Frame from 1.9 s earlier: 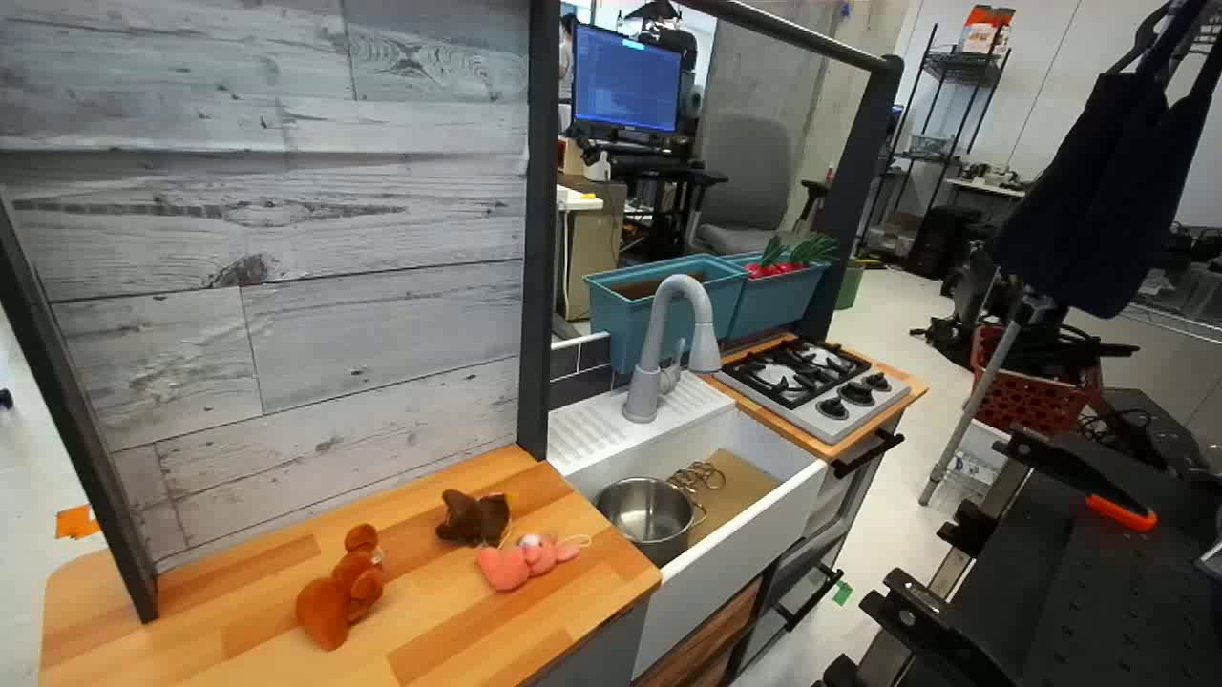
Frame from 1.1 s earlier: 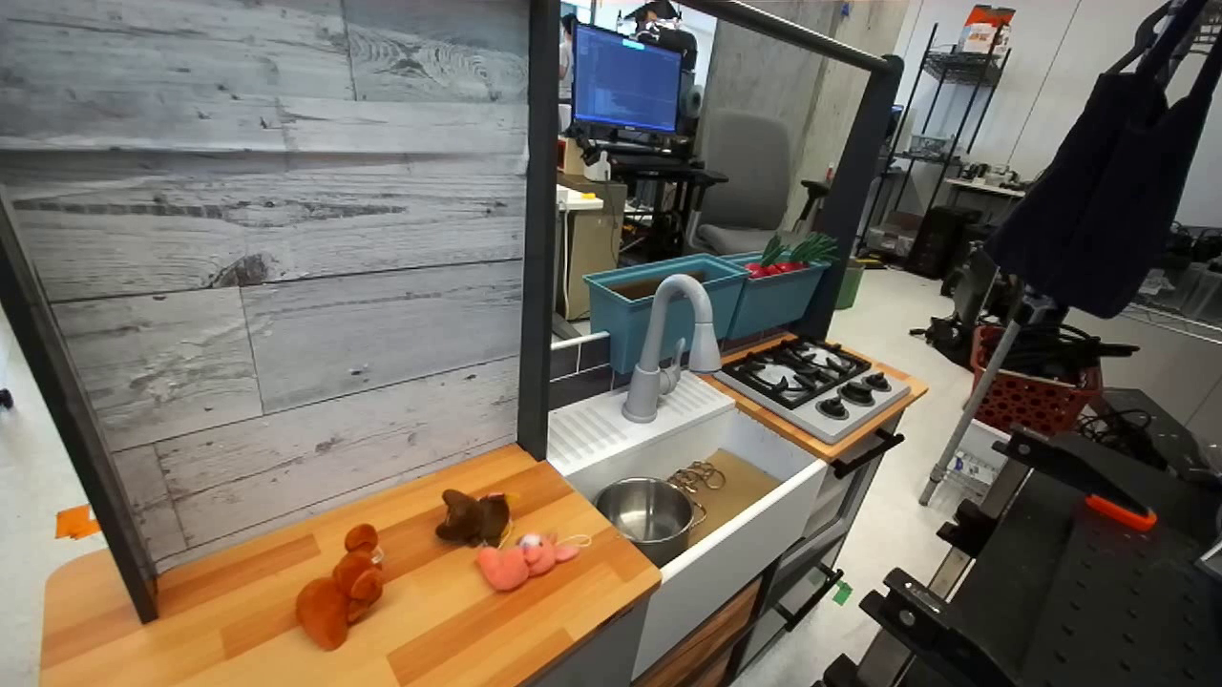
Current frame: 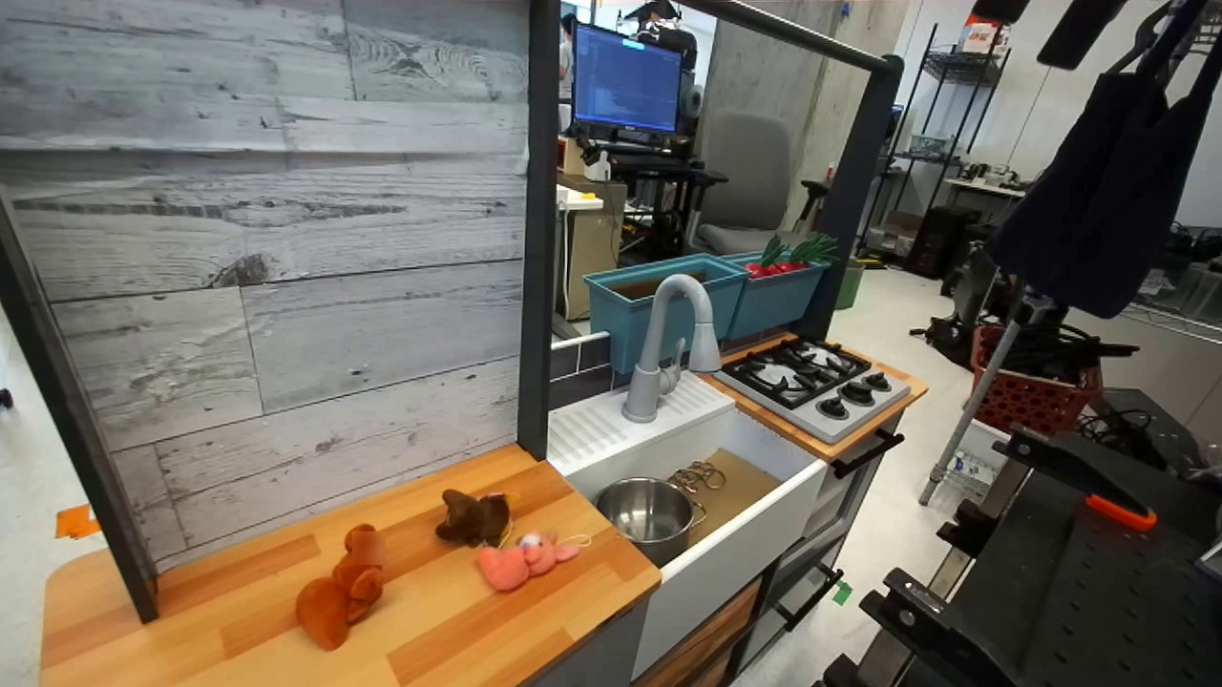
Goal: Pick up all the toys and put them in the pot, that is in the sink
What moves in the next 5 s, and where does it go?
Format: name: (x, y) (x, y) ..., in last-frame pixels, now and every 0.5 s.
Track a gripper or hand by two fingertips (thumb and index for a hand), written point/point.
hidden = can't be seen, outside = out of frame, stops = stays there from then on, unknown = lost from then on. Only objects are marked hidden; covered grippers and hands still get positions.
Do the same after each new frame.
human hand: outside outside outside outside outside (1211, 296)/(1201, 311) outside outside (1203, 471)/(1165, 469) (1187, 434)/(1178, 452) (1201, 460)/(1203, 478)
gripper: (1055, 62)/(997, 21) (1051, 59)/(990, 18) (846, 225)/(750, 230) (727, 307)/(622, 326) (689, 348)/(583, 368) (690, 348)/(583, 368) (690, 348)/(583, 368) (662, 383)/(555, 404) (582, 370)/(476, 382) (470, 496)/(351, 538) (454, 506)/(336, 545)

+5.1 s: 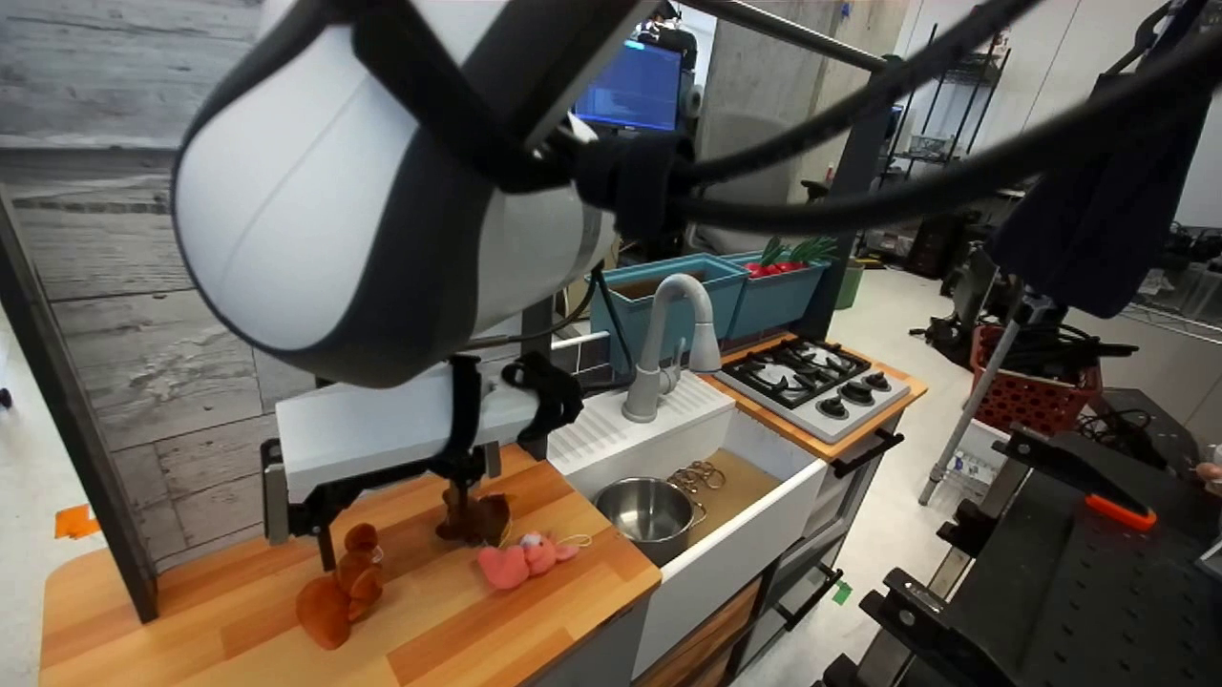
orange plush squirrel: (340, 590) (343, 595) (345, 580) (363, 522) (473, 477) (662, 448) (724, 440) (674, 450) (651, 495) (651, 515) (651, 515)
human hand: (1205, 468)/(1207, 485) (1203, 450)/(1210, 465) outside outside outside (1212, 464)/(1195, 475) (1202, 463)/(1184, 469) (1183, 461)/(1163, 456) outside outside outside
gripper: (456, 513)/(338, 554) (420, 601)/(336, 639) (380, 585)/(369, 589) (379, 560)/(374, 562) (521, 442)/(517, 443) (734, 454)/(730, 455) (763, 448)/(759, 448) (681, 455)/(678, 455) (674, 462)/(643, 467) (649, 404)/(572, 424) (640, 400)/(556, 424)

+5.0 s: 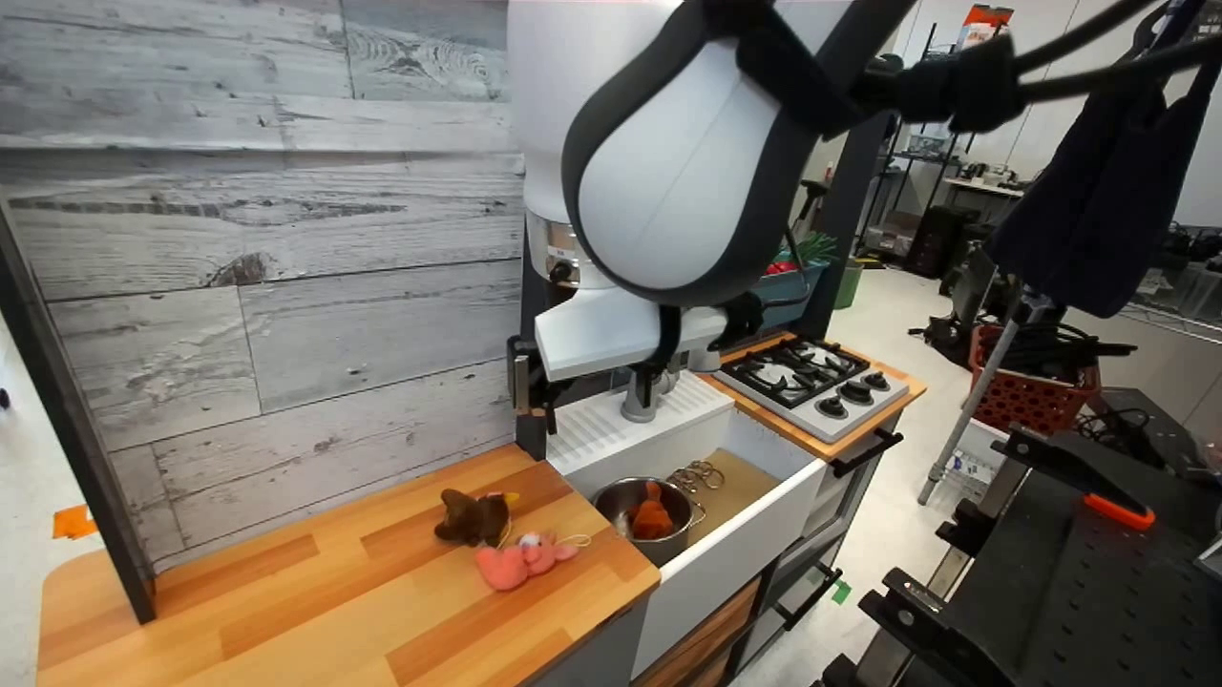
dark brown plush toy: (474, 517) (474, 517) (474, 516) (473, 511) (466, 503) (493, 476) (598, 439) (663, 457) (665, 475) (666, 495) (666, 502)
human hand: outside (1209, 441)/(1201, 468) (1184, 462)/(1181, 479) (1169, 464)/(1169, 479) (1170, 464)/(1170, 479) outside outside outside outside outside outside
gripper: (640, 400)/(556, 424) (570, 452)/(477, 479) (562, 490)/(472, 515) (520, 500)/(439, 522) (488, 506)/(458, 514) (503, 484)/(488, 489) (638, 452)/(625, 456) (697, 476)/(685, 480) (691, 475)/(646, 486) (653, 454)/(569, 472) (611, 496)/(514, 514)

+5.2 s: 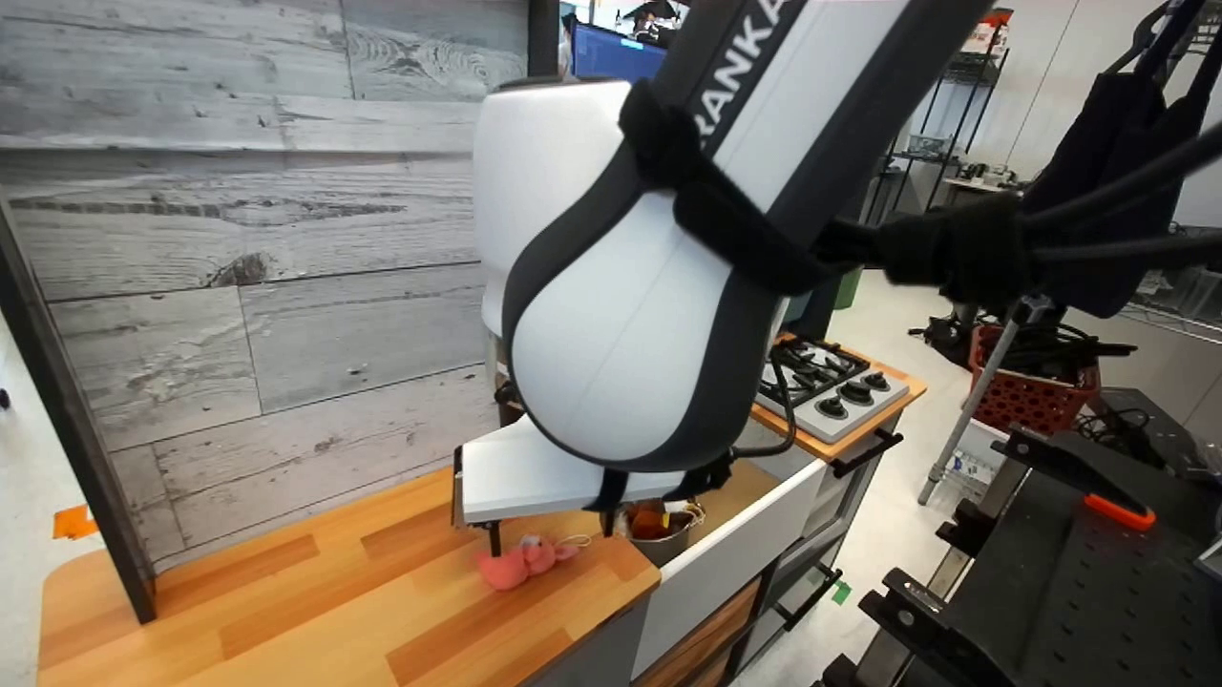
pink plush toy: (523, 561) (523, 557) (523, 540) (533, 521) (538, 519) (534, 525) (569, 495) (614, 456) (644, 475) (629, 503) (615, 511)
human hand: outside outside outside (1214, 427)/(1212, 456) (1198, 460)/(1201, 479) outside outside outside outside outside outside
gripper: (602, 525)/(503, 542) (558, 559)/(507, 568) (511, 558)/(510, 559) (548, 504)/(507, 512) (624, 467)/(544, 486) (596, 508)/(525, 525) (562, 523)/(539, 526) (616, 468)/(607, 468) (674, 455)/(665, 455) (683, 453)/(635, 456) (677, 416)/(596, 415)

